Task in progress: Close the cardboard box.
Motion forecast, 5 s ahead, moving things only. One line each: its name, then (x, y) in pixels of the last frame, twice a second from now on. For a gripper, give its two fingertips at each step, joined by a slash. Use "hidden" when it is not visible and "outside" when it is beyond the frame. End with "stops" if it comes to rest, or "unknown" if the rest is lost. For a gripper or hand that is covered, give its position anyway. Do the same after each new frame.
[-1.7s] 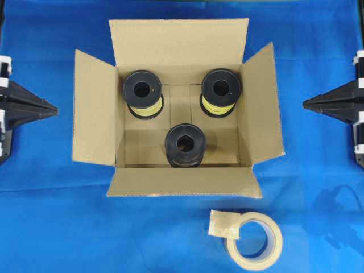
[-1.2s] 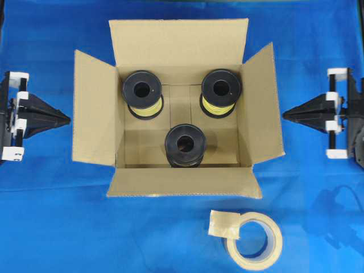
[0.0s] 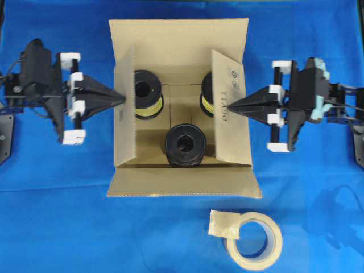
cardboard box: (183, 108) (183, 108) (183, 108) (183, 108) (183, 107) (183, 106) (183, 106) (183, 107) (182, 103) (182, 97) (182, 97)
robot's left gripper: (122, 98)/(122, 101) (149, 95)/(149, 97) (162, 100)/(163, 102) (197, 66)/(198, 68) (202, 61)/(203, 63) (203, 63)/(203, 65) (201, 64)/(202, 66) (200, 65)/(201, 67) stops
robot's right gripper: (232, 110)/(232, 106) (217, 109)/(218, 105) (211, 113)/(212, 109) (211, 112)/(211, 108) (211, 113)/(211, 109) (211, 113)/(211, 109) (226, 126)/(226, 121) (260, 216)/(257, 210) (249, 220)/(247, 215) (244, 154)/(243, 149) (233, 136)/(233, 132)

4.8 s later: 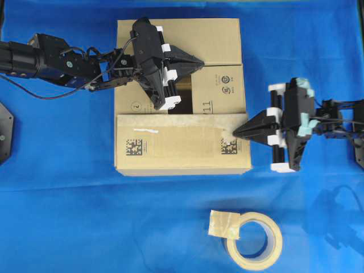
cardboard box: (182, 97) (182, 95) (182, 93) (182, 98) (182, 107) (182, 115) (183, 119) stops
robot's left gripper: (200, 67)/(201, 69) (199, 69)/(199, 71) (192, 14)/(193, 17) outside (181, 5)/(182, 7) (177, 38)/(178, 40) (161, 86)/(161, 88) (149, 105)/(150, 107) (149, 106)/(150, 108) (151, 110)/(151, 112) (137, 112)/(137, 114)
robot's right gripper: (237, 135)/(237, 131) (231, 136)/(232, 132) (231, 136)/(232, 132) (231, 136)/(231, 132) (230, 134)/(230, 130) (230, 128)/(230, 124) (229, 127)/(229, 123) (229, 122)/(229, 118) (228, 112)/(229, 108) stops

